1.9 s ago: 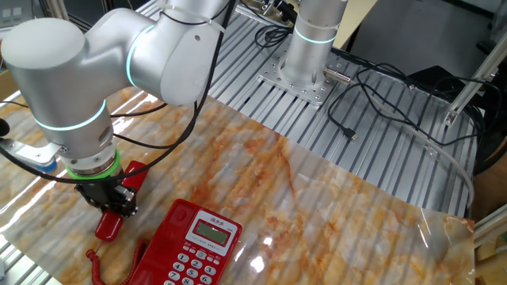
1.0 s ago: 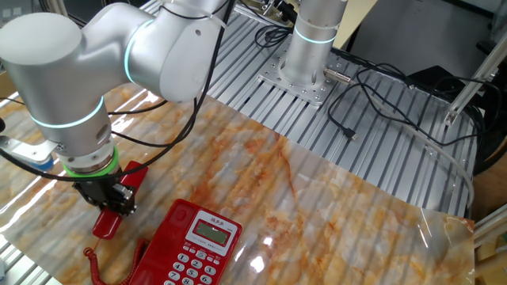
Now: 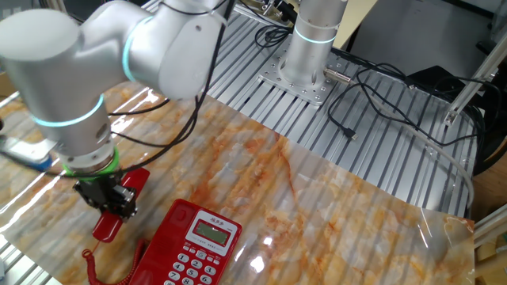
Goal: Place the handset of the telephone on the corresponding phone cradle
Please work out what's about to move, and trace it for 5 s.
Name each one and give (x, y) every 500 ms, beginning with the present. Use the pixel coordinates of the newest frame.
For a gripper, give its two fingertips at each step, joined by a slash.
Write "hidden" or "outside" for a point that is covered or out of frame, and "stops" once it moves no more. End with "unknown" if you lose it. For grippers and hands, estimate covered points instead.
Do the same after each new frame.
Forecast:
gripper: (127, 217)/(110, 211) (125, 221)/(109, 215) (126, 219)/(110, 213) (128, 219)/(109, 212) (129, 219)/(105, 211) (130, 219)/(102, 209) (132, 218)/(100, 207) (132, 219)/(100, 207) (133, 217)/(101, 206) (133, 220)/(100, 210) (132, 228)/(100, 218)

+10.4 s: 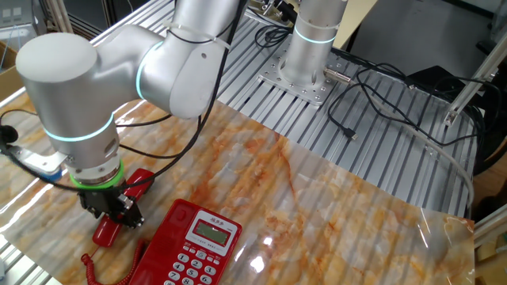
gripper: (131, 229)/(101, 216) (131, 229)/(101, 217) (133, 227)/(102, 216) (138, 223)/(107, 211) (137, 223)/(108, 211) (138, 221)/(109, 209) (138, 222)/(109, 210) (138, 222)/(109, 209) (138, 222)/(109, 210) (133, 221)/(114, 213) (131, 219)/(116, 213)

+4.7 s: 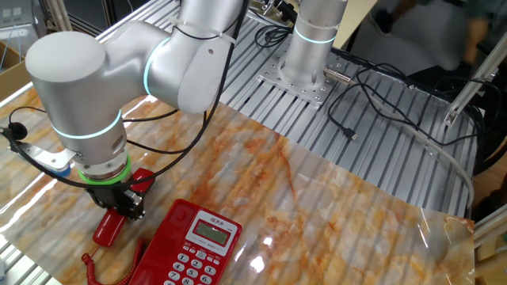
red telephone handset: (124, 207) (125, 205) (126, 205) (132, 211) (136, 216) (142, 222) (148, 229) (150, 236) (152, 243) (152, 245) (156, 246)
gripper: (132, 220)/(116, 213) (130, 220)/(115, 213) (133, 217)/(118, 210) (138, 224)/(123, 216) (142, 232)/(127, 223) (151, 237)/(136, 227) (153, 248)/(138, 239) (157, 262)/(142, 252) (160, 263)/(144, 253) stops

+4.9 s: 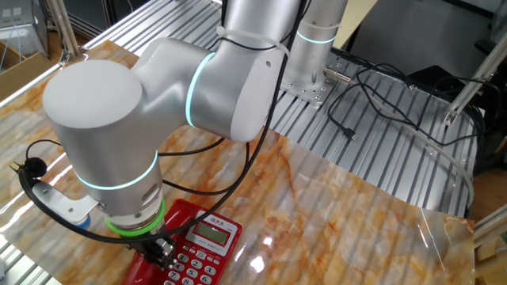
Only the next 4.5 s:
gripper: (163, 264)/(144, 252) (166, 266)/(144, 251) (166, 266)/(144, 250) (166, 262)/(148, 249) (173, 249)/(154, 237) (173, 246)/(154, 234) (172, 242)/(154, 230) (177, 238)/(160, 225) (178, 240)/(158, 223) (173, 233)/(137, 204)

